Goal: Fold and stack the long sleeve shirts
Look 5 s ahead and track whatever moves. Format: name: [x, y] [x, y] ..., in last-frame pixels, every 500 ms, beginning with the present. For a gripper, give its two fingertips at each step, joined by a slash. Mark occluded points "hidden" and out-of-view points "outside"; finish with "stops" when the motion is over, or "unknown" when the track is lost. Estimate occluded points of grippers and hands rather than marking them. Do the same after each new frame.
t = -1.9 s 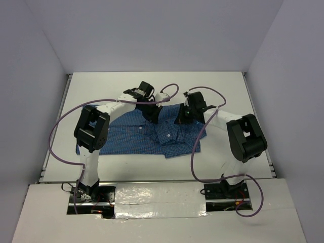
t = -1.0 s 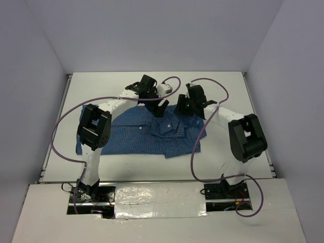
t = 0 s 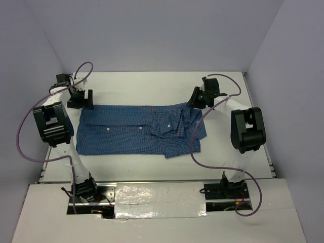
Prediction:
blue checked long sleeve shirt: [141, 130] [142, 130] [142, 130] [142, 130] [142, 128] [144, 122] [144, 119] [144, 118] [159, 120] [159, 124] [158, 125]
robot's left gripper: [80, 108]/[93, 108] [91, 111]/[91, 111] [87, 112]/[90, 112] [78, 104]/[86, 104] [77, 104]/[85, 105] [72, 104]/[81, 105] [87, 122]/[95, 124] [100, 131]/[100, 131] [127, 148]/[127, 148] [121, 142]/[121, 146] [119, 140]/[117, 150]
robot's right gripper: [187, 104]/[191, 106] [192, 105]/[192, 105] [192, 103]/[196, 105] [203, 115]/[210, 120] [194, 144]/[196, 146] [199, 105]/[200, 106] [204, 91]/[211, 97] [192, 102]/[192, 102] [186, 81]/[192, 88] [201, 96]/[211, 105] [174, 159]/[184, 164]

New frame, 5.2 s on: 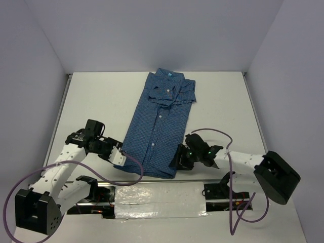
blue checked long sleeve shirt: [158, 125] [165, 124] [168, 124] [168, 121] [168, 107] [168, 102] stops
robot's left gripper: [120, 146]/[116, 155] [133, 153]/[128, 162] [145, 167]/[136, 173] [142, 168]/[142, 168] [150, 121]/[150, 121] [148, 106]/[148, 106] [150, 98]/[150, 98] [147, 91]/[150, 96] [129, 75]/[138, 80] [136, 117]/[144, 123] [145, 120]/[147, 121]
robot's right gripper: [170, 165]/[176, 168] [185, 161]/[185, 161] [188, 162]/[199, 167] [193, 168]/[193, 168] [193, 126]/[193, 126] [192, 102]/[192, 102] [190, 100]/[190, 100] [191, 90]/[195, 93] [199, 85]/[207, 89] [193, 123]/[200, 127] [193, 128]/[194, 129]

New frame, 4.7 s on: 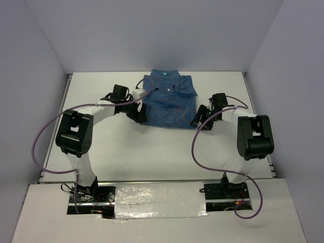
blue checked long sleeve shirt: [168, 100] [169, 101] [167, 115] stops
robot's left gripper: [140, 115]/[147, 121] [145, 123]/[145, 123] [136, 140]/[136, 140] [127, 136]/[132, 142] [142, 125]/[146, 129] [141, 128]/[147, 133] [147, 102]/[153, 108] [136, 107]/[144, 111] [143, 109]/[145, 111] [144, 108]/[144, 108] [142, 102]/[142, 102]
robot's right gripper: [191, 124]/[198, 129] [194, 128]/[194, 128] [193, 144]/[193, 144] [199, 130]/[202, 132] [167, 122]/[167, 122] [168, 101]/[168, 101] [185, 81]/[192, 83] [191, 110]/[199, 112] [188, 109]/[195, 111] [187, 110]/[187, 110] [190, 105]/[190, 105]

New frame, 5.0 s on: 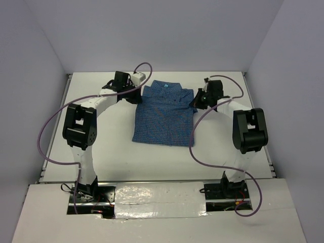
blue checked long sleeve shirt: [165, 114] [166, 114] [166, 113] [166, 112] [166, 112] [166, 112] [166, 111] [166, 111] [166, 113] [164, 130] [163, 147]
robot's left gripper: [142, 101]/[142, 101] [136, 99]/[145, 104] [136, 83]/[147, 88] [133, 90]/[144, 95] [136, 91]/[142, 103] [140, 136]/[133, 149] [142, 130]/[141, 136] [142, 134]/[142, 134] [142, 135]/[142, 135] [135, 147]/[135, 147] [133, 149]/[133, 149]
robot's right gripper: [190, 105]/[190, 105] [191, 99]/[198, 101] [171, 96]/[171, 96] [166, 110]/[166, 110] [167, 98]/[175, 101] [187, 136]/[197, 141] [185, 139]/[191, 143] [187, 137]/[194, 142] [189, 141]/[189, 141] [189, 155]/[189, 155] [193, 158]/[193, 158]

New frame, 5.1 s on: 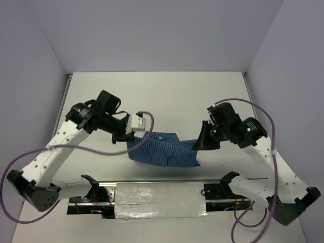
blue checked long sleeve shirt: [163, 150] [164, 145] [164, 143] [164, 142] [164, 141] [164, 140] [164, 139] [164, 138] [165, 135] stops
robot's left gripper: [134, 141]/[134, 141] [136, 130]/[136, 130] [135, 126]/[139, 129] [127, 104]/[135, 109] [141, 133]/[146, 140] [138, 131]/[143, 140] [145, 112]/[151, 122] [151, 140]/[155, 151] [153, 141]/[156, 153] [159, 131]/[162, 145] [136, 133]/[142, 141]
robot's right gripper: [194, 148]/[194, 148] [189, 130]/[189, 130] [185, 125]/[190, 127] [191, 110]/[196, 112] [176, 126]/[176, 126] [184, 117]/[184, 117] [189, 105]/[195, 107] [189, 125]/[192, 126] [189, 116]/[189, 116] [193, 102]/[198, 104] [187, 143]/[187, 143]

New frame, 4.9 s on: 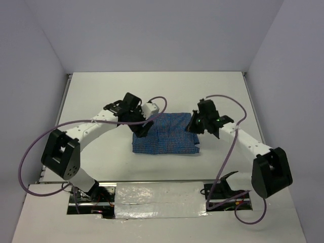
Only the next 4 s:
blue checked long sleeve shirt: [165, 134] [164, 133] [131, 129] [113, 131] stops
robot's left gripper: [141, 127]/[147, 136] [135, 134]/[141, 140] [103, 130]/[110, 134] [82, 129]/[91, 132] [80, 136]/[90, 139] [79, 136]/[89, 139] [79, 136]/[89, 139] [78, 136]/[89, 139] [67, 114]/[85, 118]
robot's right gripper: [186, 129]/[186, 129] [185, 143]/[185, 143] [149, 138]/[149, 138] [127, 139]/[127, 139] [140, 126]/[140, 126] [140, 140]/[147, 140] [138, 150]/[138, 150] [142, 146]/[144, 146] [166, 117]/[178, 120]

